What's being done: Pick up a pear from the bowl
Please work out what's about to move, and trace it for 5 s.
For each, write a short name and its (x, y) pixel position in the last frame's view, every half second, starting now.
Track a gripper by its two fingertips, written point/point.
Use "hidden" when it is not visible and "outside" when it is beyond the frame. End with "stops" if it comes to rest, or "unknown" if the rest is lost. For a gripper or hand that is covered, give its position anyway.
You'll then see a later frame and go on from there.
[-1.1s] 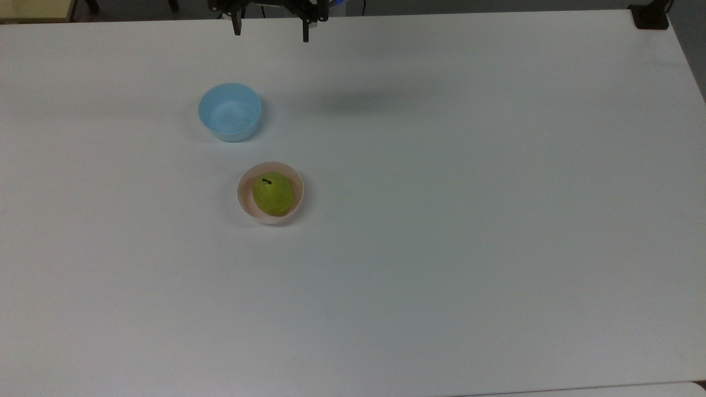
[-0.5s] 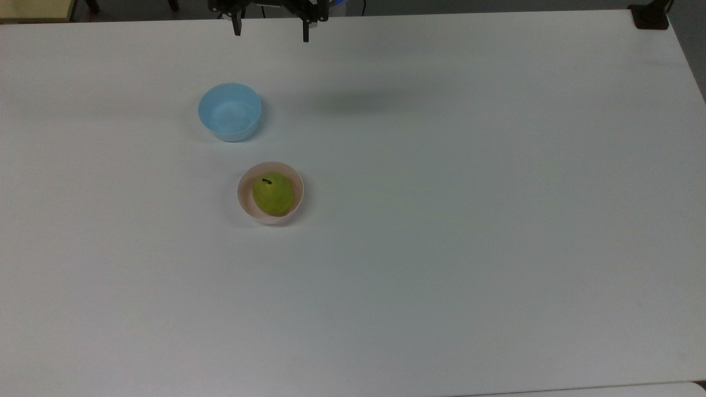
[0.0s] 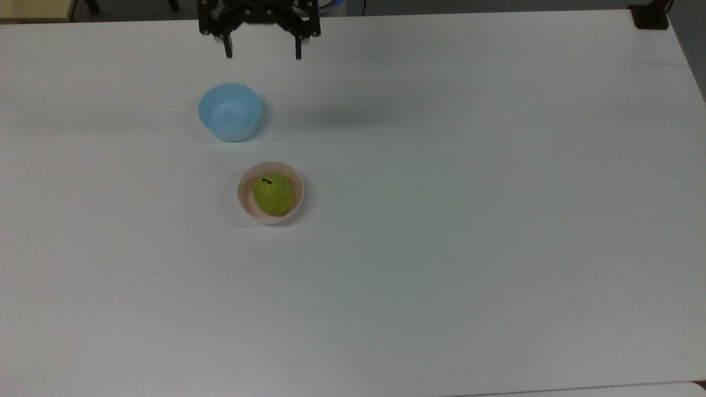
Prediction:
green pear: (274, 194) (274, 194) (274, 194) (274, 194) (274, 194) (273, 195) (270, 188) (249, 171) (190, 166) (143, 181) (136, 203)
gripper: (233, 53)/(295, 55) (214, 116)/(272, 114) (228, 167)/(281, 164) (240, 183)/(283, 179) (247, 188)/(289, 184) (253, 193)/(286, 189) (251, 189)/(285, 185) (237, 164)/(274, 161) (164, 154)/(203, 153) (121, 178)/(158, 178) (118, 198)/(153, 199)

